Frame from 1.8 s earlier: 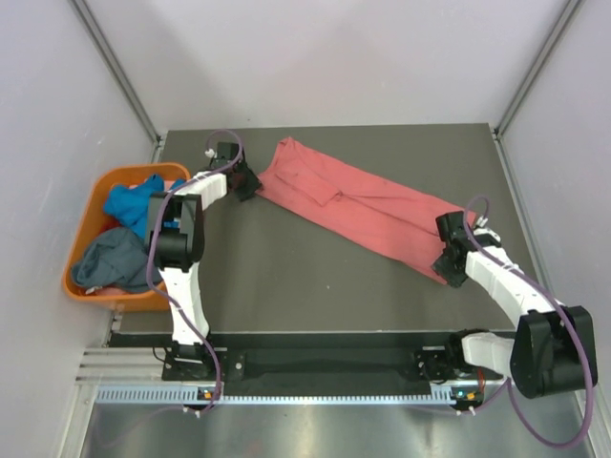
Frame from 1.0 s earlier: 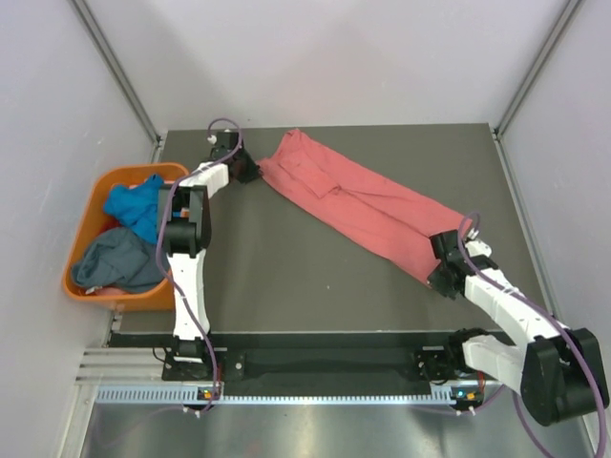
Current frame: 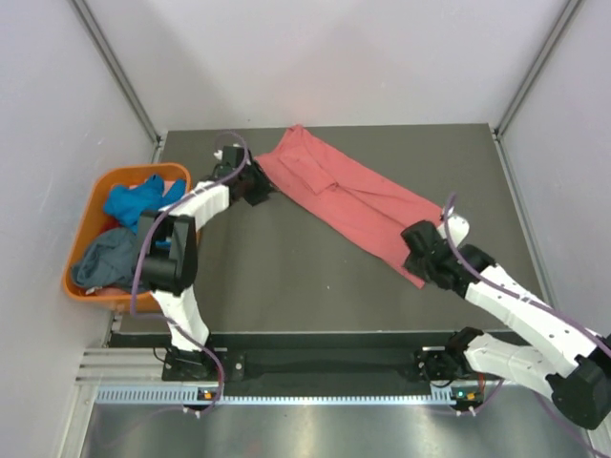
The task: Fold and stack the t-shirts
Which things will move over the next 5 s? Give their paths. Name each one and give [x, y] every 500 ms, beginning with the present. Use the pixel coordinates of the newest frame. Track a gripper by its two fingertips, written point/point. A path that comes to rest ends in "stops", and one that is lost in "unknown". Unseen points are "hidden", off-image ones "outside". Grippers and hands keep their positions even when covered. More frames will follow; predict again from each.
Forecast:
coral pink t-shirt: [360, 200] [360, 200] [360, 200] [360, 200] [358, 202] [348, 219] [332, 236] [321, 243] stops
robot's left gripper: [271, 196]/[279, 189] [369, 248]/[379, 242] [391, 267]/[400, 261] [400, 269]/[408, 264] [406, 271]/[406, 271] [370, 294]/[370, 294] [315, 318]/[315, 318] [282, 313]/[282, 313] [277, 327]/[286, 325] [273, 339]/[281, 336] [278, 341]/[278, 341]
robot's right gripper: [410, 261]/[417, 265] [442, 228]/[450, 232] [448, 230]/[455, 234] [448, 231]/[456, 236] [450, 231]/[457, 236] [438, 241]/[445, 245] [416, 269]/[424, 271] [384, 299]/[393, 300] [371, 319]/[380, 320] [365, 324]/[374, 325] [365, 328]/[369, 328]

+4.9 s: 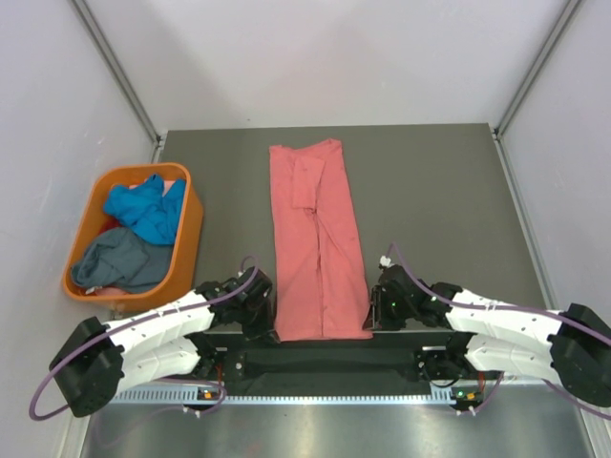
coral pink t-shirt: [319, 243] [319, 243] [319, 243] [316, 230] [314, 212] [314, 205] [313, 202] stops
robot's left gripper: [278, 341]/[278, 341] [282, 340]/[282, 340] [289, 337]/[289, 337] [299, 291]/[299, 291] [292, 226]/[292, 226] [285, 206]/[285, 206] [283, 200]/[283, 200] [278, 198]/[279, 197] [268, 187]/[271, 185] [279, 195]/[281, 194] [263, 177]/[267, 176]
robot's right gripper: [364, 327]/[369, 328] [370, 325]/[370, 325] [372, 320]/[372, 320] [357, 282]/[357, 282] [344, 231]/[344, 231] [344, 201]/[344, 201] [347, 199]/[347, 199] [344, 193]/[344, 193] [353, 184]/[357, 185] [337, 193]/[341, 193] [340, 184]/[344, 183]

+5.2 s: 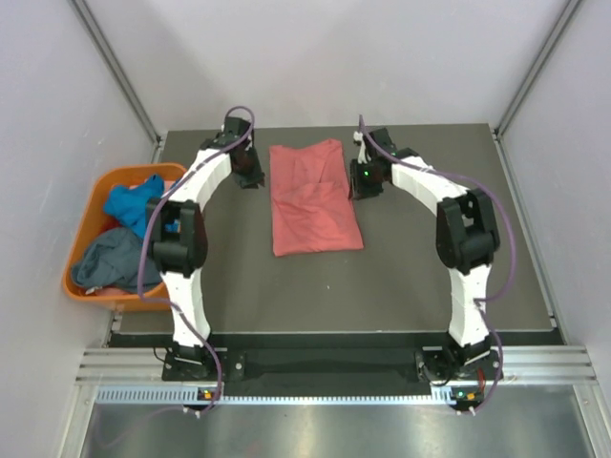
coral pink t-shirt: [313, 200] [313, 200] [313, 200] [315, 203] [327, 219] stops
robot's left gripper: [259, 187]/[264, 185] [275, 248]/[282, 245] [275, 255]/[283, 252] [278, 257]/[278, 257] [279, 276]/[282, 276] [278, 208]/[282, 207] [286, 215]/[291, 214] [288, 211]/[293, 210] [290, 206]/[290, 206] [287, 204]/[287, 204] [281, 201]/[286, 200]
robot's right gripper: [349, 198]/[355, 198] [360, 233]/[366, 232] [359, 244]/[365, 243] [364, 246]/[364, 246] [376, 273]/[378, 273] [367, 222]/[373, 222] [353, 207]/[359, 206] [354, 206]/[360, 204] [361, 205]/[361, 205] [366, 203]/[366, 203] [370, 205]/[375, 204]

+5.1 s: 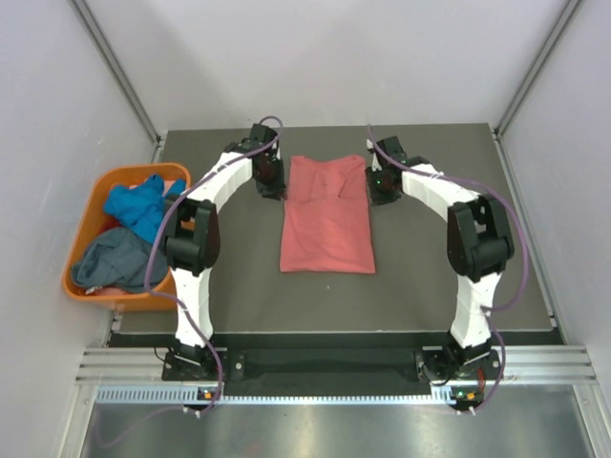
robot's left gripper: [282, 199]/[287, 198] [292, 249]/[297, 248] [281, 248]/[289, 247] [280, 262]/[285, 261] [279, 269]/[279, 269] [283, 260]/[285, 259] [309, 210]/[309, 209] [305, 207]/[306, 207] [300, 191]/[301, 191] [286, 232]/[296, 231] [282, 276]/[294, 274]
robot's right gripper: [372, 204]/[377, 203] [372, 249]/[376, 249] [374, 258]/[380, 258] [369, 263]/[375, 263] [377, 269]/[377, 269] [384, 273]/[387, 274] [371, 244]/[374, 244] [339, 220]/[341, 220] [347, 216]/[350, 216] [371, 253]/[381, 255] [378, 277]/[390, 281]

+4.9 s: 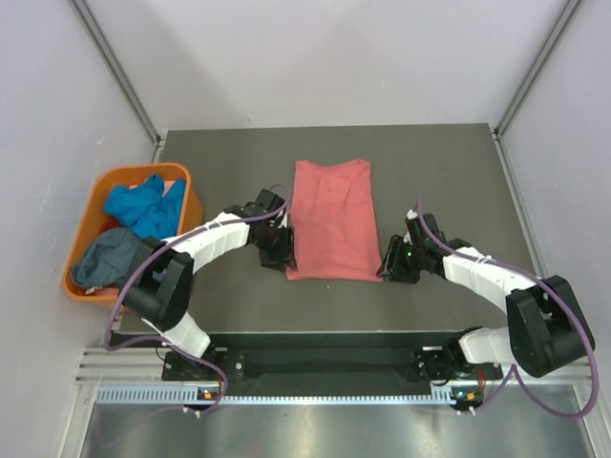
coral pink t-shirt: [333, 223] [333, 223] [333, 223] [337, 226] [341, 226] [336, 211] [333, 200] [332, 195] stops
robot's left gripper: [284, 270]/[296, 268] [284, 283]/[294, 281] [292, 277]/[292, 277] [296, 282]/[296, 282] [301, 257]/[301, 257] [293, 195]/[293, 195] [294, 174]/[294, 174] [302, 160]/[302, 160] [295, 157]/[301, 156] [302, 175]/[306, 173] [297, 203]/[301, 201]
robot's right gripper: [378, 274]/[390, 278] [376, 275]/[386, 279] [382, 279]/[382, 279] [394, 272]/[394, 272] [405, 265]/[405, 265] [391, 197]/[391, 197] [376, 173]/[376, 173] [376, 162]/[376, 162] [379, 158]/[385, 159] [365, 176]/[367, 176] [359, 209]/[361, 210]

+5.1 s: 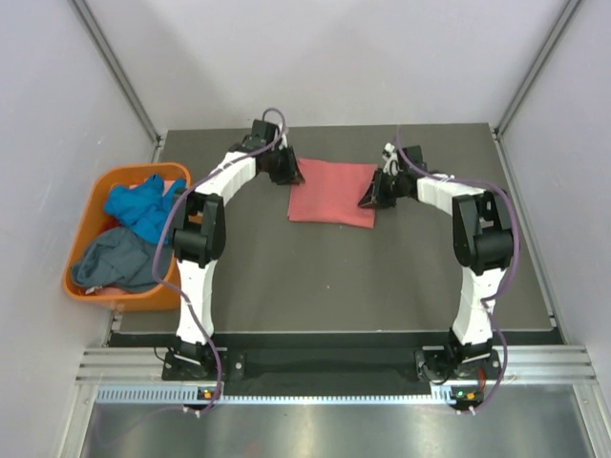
coral pink t-shirt: [333, 193] [333, 193] [333, 193] [333, 193] [333, 193] [333, 193] [349, 188] [375, 179] [406, 171] [423, 165] [441, 159]
robot's left gripper: [300, 183]/[304, 182] [306, 167]/[310, 166] [280, 164]/[284, 162] [311, 201]/[315, 200] [294, 219]/[298, 218] [295, 203]/[306, 203] [299, 214]/[309, 214] [299, 214]/[309, 214] [299, 216]/[310, 215] [301, 220]/[311, 220] [302, 221]/[312, 220]
robot's right gripper: [359, 205]/[360, 206] [356, 174]/[358, 175] [364, 164]/[368, 166] [356, 194]/[360, 195] [363, 212]/[368, 213] [368, 192]/[380, 194] [371, 191]/[374, 191] [390, 180]/[390, 180] [452, 166]/[452, 166] [476, 151]/[476, 151] [485, 142]/[497, 143]

